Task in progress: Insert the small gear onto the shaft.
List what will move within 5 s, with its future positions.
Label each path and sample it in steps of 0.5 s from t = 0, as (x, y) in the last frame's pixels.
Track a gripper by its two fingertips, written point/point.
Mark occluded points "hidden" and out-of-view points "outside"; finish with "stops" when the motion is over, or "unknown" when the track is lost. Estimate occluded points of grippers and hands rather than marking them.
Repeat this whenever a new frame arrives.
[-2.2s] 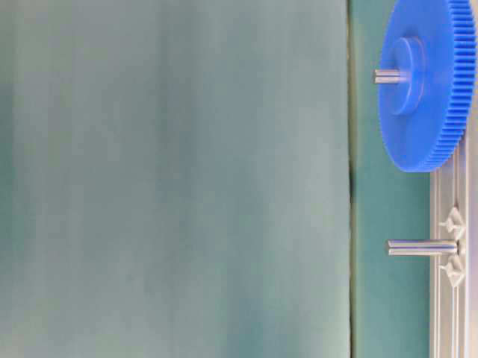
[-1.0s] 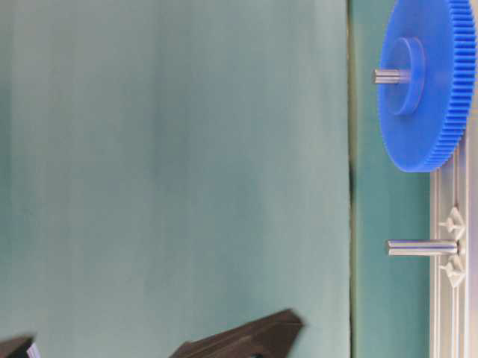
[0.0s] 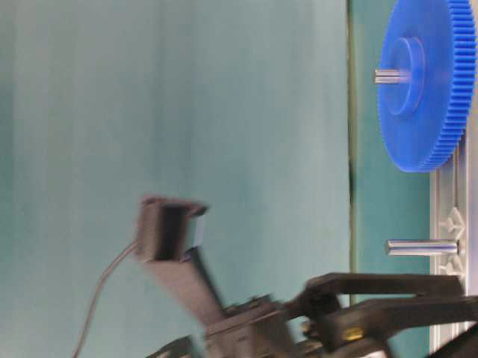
small blue gear: hidden hidden hidden hidden hidden hidden hidden (460, 264) (361, 259) (310, 263) (352, 251)
black robot gripper: (477, 307)/(461, 285) outside outside outside outside outside outside (458, 260)/(453, 256) (348, 249)/(338, 246) (304, 259)/(296, 255) (347, 246)/(337, 244)

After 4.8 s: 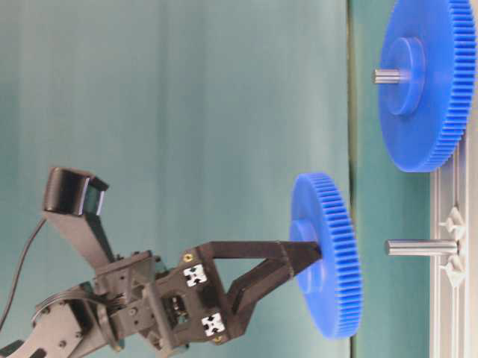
small blue gear: (326, 255) (379, 247) (388, 244) (388, 247) (387, 250) (401, 251) (407, 250) (407, 250) (437, 249) stops
black robot gripper: (321, 251)/(312, 248) (375, 240)/(363, 239) (384, 237)/(371, 237) (385, 241)/(372, 241) (383, 244)/(371, 243) (398, 244)/(384, 244) (404, 243)/(390, 243) (399, 248)/(386, 245) (389, 286)/(370, 281) (342, 318)/(322, 310) (285, 347)/(274, 333)

